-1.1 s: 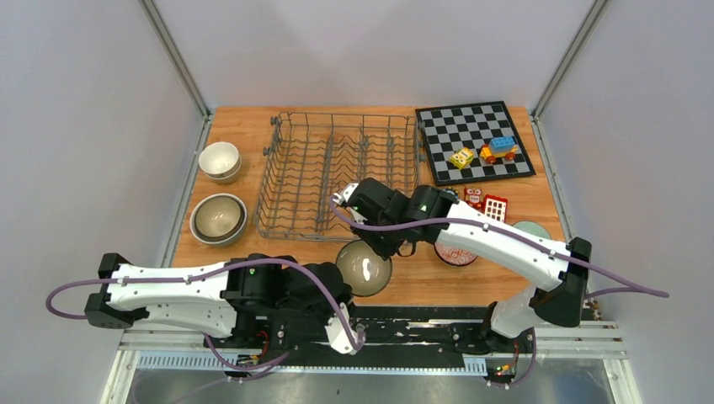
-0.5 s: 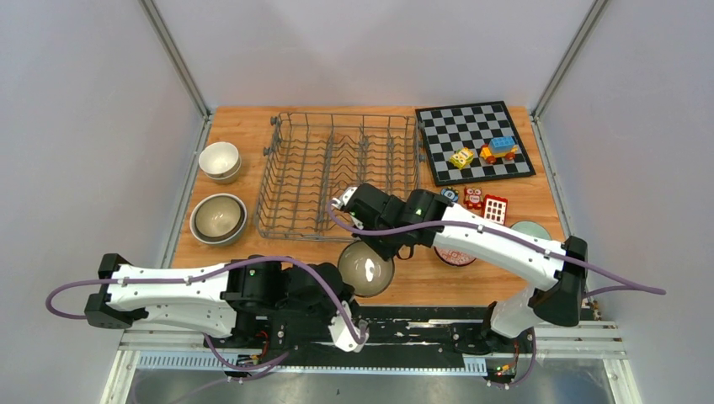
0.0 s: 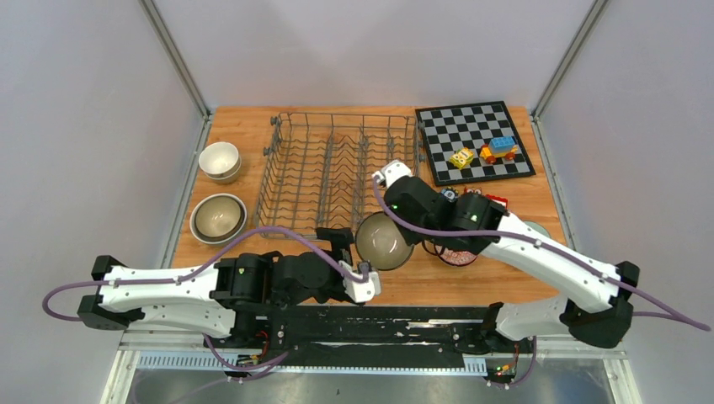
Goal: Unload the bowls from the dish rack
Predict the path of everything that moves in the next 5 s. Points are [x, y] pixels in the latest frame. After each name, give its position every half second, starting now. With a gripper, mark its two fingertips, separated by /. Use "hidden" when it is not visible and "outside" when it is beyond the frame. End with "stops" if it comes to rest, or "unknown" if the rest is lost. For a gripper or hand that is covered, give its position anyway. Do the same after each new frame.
dark-rimmed beige bowl: [384, 241] [395, 229] [391, 222] [388, 220] [387, 220] [315, 199] [240, 186] [215, 207] [215, 208] [218, 212] [220, 213]
robot's left gripper: [351, 230]/[359, 269] [340, 207]/[375, 217] [341, 220]/[377, 213] [351, 220]/[365, 218] [361, 221]/[361, 221] [329, 215]/[329, 215] [217, 202]/[217, 202] [198, 224]/[198, 224] [201, 227]/[201, 227] [205, 230]/[205, 230] [205, 233]/[206, 230]
robot's right gripper: [403, 225]/[404, 224] [417, 219]/[419, 218] [413, 217]/[414, 217] [411, 217]/[412, 217] [408, 217]/[409, 217] [379, 212]/[414, 205] [386, 222]/[420, 210] [384, 237]/[415, 224] stops

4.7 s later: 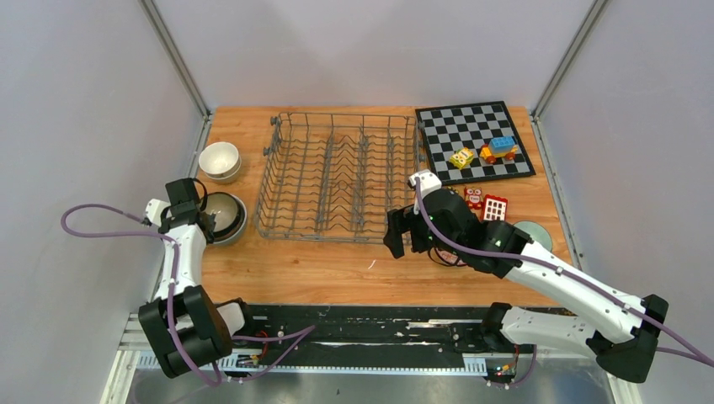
robot's left gripper: [206, 232]/[206, 232] [203, 233]/[207, 223] [202, 234]/[209, 216] [200, 235]/[208, 216] [195, 231]/[201, 218] [199, 232]/[201, 229] [197, 238]/[204, 225] [193, 244]/[207, 217] [185, 235]/[198, 213] [191, 228]/[194, 222] [191, 232]/[197, 222]

